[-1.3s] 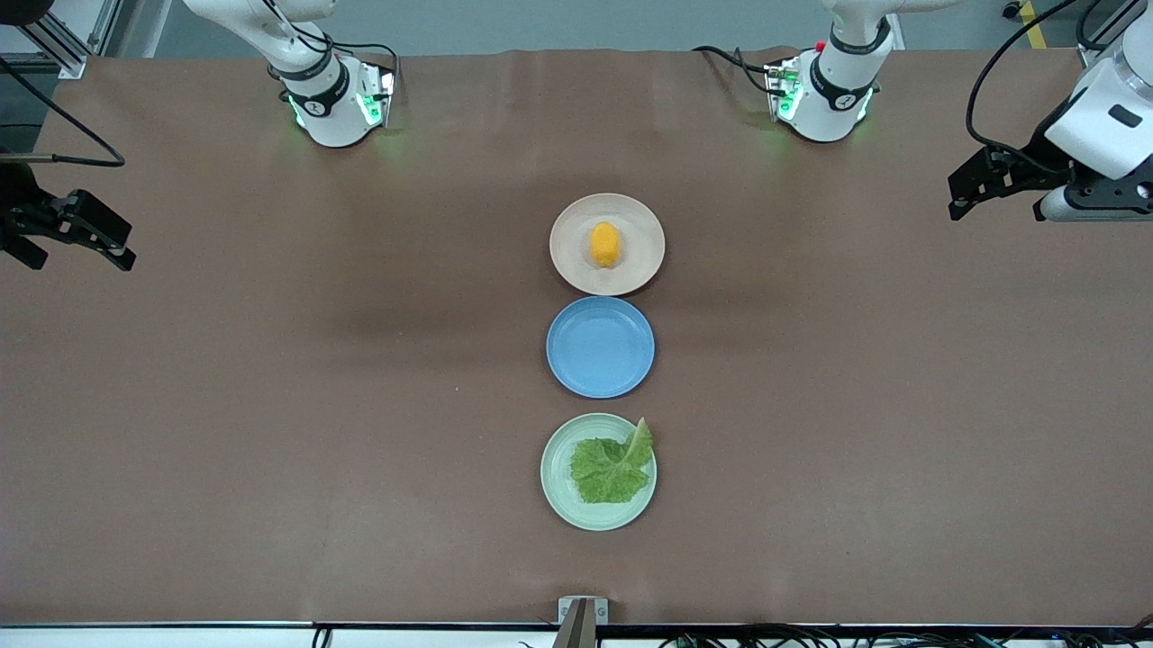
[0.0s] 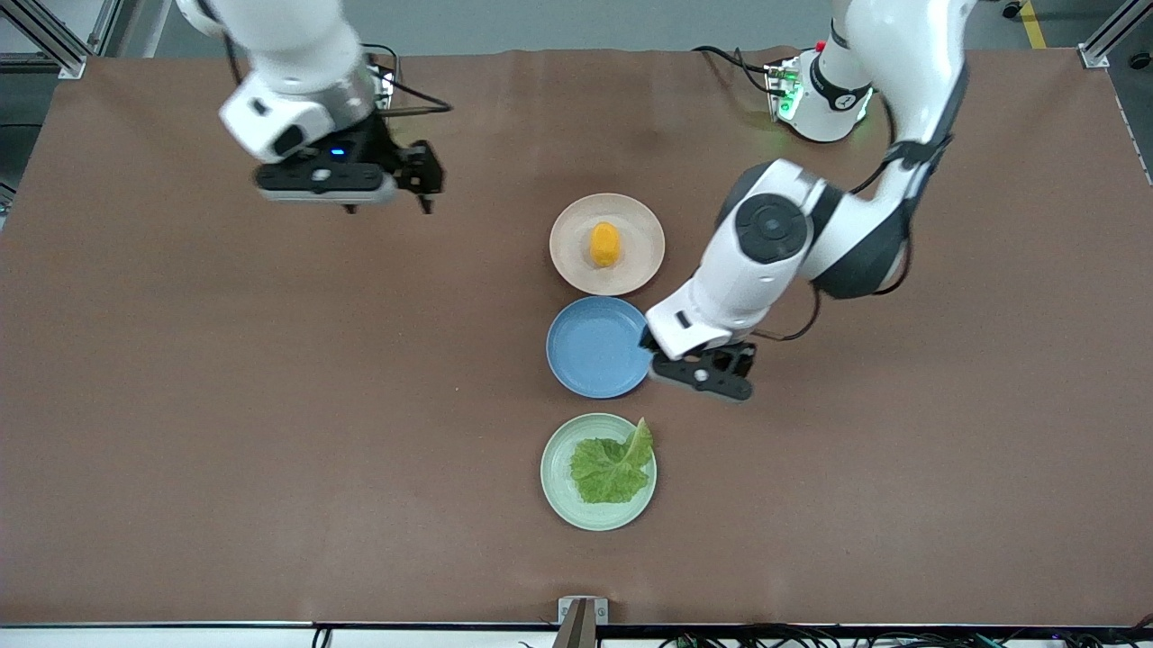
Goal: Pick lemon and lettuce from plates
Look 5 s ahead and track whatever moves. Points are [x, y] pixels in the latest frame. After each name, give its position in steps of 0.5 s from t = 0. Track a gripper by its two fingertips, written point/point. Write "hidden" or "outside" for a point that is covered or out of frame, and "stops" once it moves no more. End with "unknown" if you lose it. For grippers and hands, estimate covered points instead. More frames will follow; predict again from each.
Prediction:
yellow lemon: [605, 245] [605, 245] [605, 245] [605, 245] hidden hidden hidden [346, 250] [237, 295] [208, 338] [231, 355]
green lettuce leaf: [612, 466] [612, 466] [612, 466] [605, 471] [618, 478] [703, 463] [801, 444] [835, 436] [839, 431] stops
robot's left gripper: [652, 360]/[708, 377] [608, 427]/[648, 445] [605, 445]/[635, 461] [614, 452]/[624, 458] [628, 461]/[631, 463] [781, 436]/[785, 437] [854, 417]/[857, 417] [847, 414]/[864, 415] [863, 418]/[921, 419] [934, 371]/[1006, 367] [955, 263]/[1036, 262]
robot's right gripper: [358, 207]/[428, 207] [493, 214]/[550, 210] [565, 233]/[614, 224] [574, 245]/[620, 237] [585, 245]/[630, 240] [597, 250]/[625, 247] [585, 249]/[614, 246] [419, 241]/[458, 244] [183, 306]/[220, 305] [202, 347]/[234, 347] [218, 365]/[248, 365]

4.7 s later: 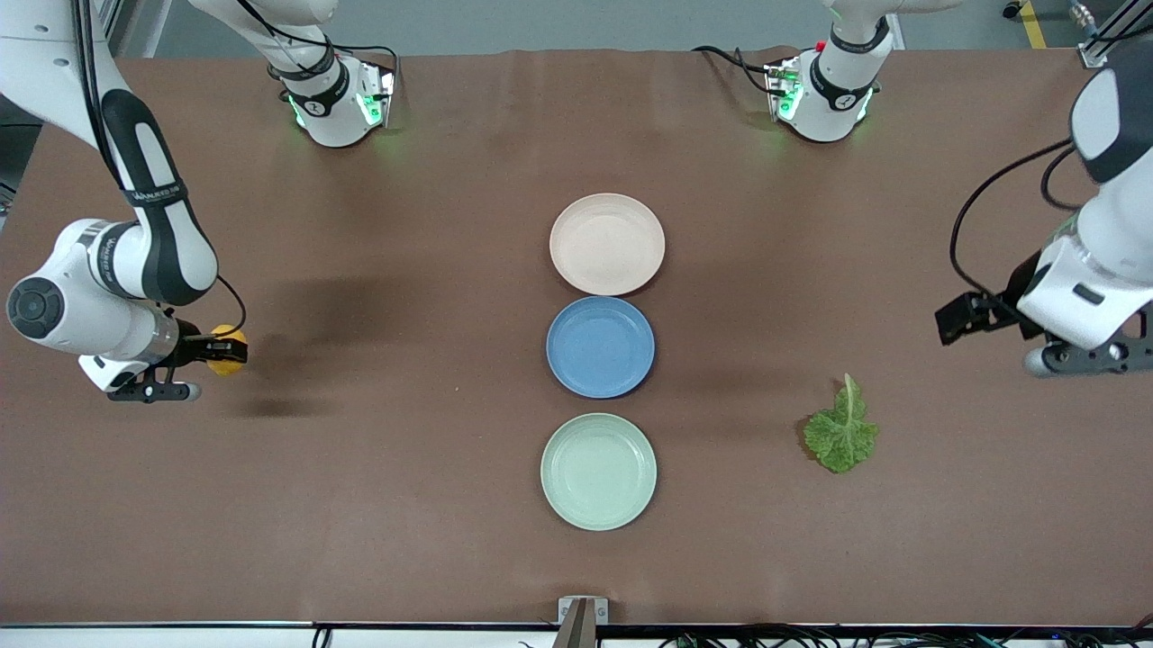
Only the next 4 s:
yellow lemon: [225, 349] [234, 358] [243, 360] stops
robot's left gripper: [945, 339]/[1019, 334] [959, 231]/[1042, 233] [936, 194]/[1012, 198] [942, 188]/[1019, 190] [958, 189]/[1035, 189] [952, 195]/[1029, 195] [939, 196]/[1016, 198] stops
robot's right gripper: [211, 357]/[242, 357] [220, 366]/[249, 366] [229, 368]/[258, 368] [206, 351]/[251, 355] [168, 288]/[223, 295] [103, 246]/[168, 253] [56, 235]/[128, 242] stops

